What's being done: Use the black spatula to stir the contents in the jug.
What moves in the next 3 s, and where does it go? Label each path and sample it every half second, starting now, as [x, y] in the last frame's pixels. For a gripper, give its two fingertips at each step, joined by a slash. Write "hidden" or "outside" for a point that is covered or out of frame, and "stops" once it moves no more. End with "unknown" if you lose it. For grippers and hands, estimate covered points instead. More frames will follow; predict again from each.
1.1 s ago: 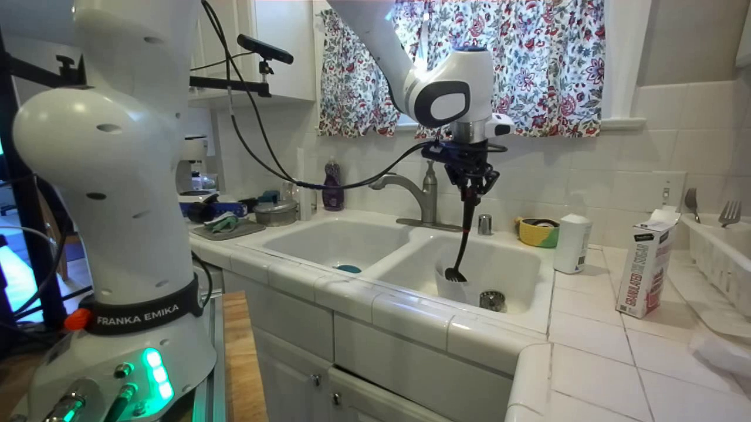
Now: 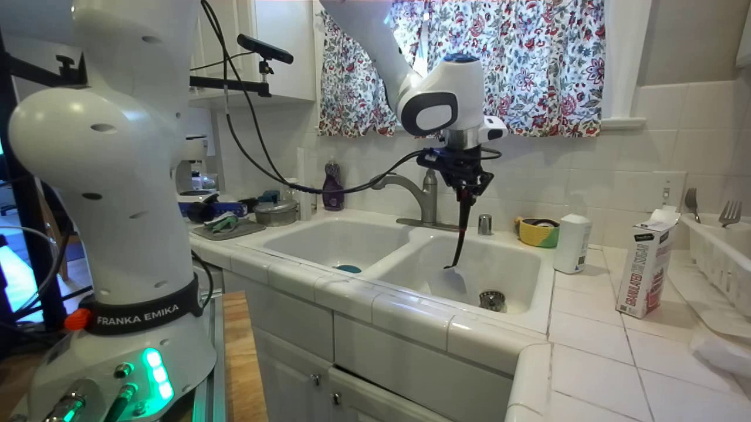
black spatula: [460, 236] [461, 236] [462, 236] [456, 247] [452, 262] [451, 276] [451, 291]
gripper: [471, 203]/[460, 200] [474, 196]/[463, 192] [475, 196]/[464, 192] [469, 207]/[458, 203] [463, 222]/[453, 217] [470, 209]/[449, 202] [493, 181]/[457, 177]

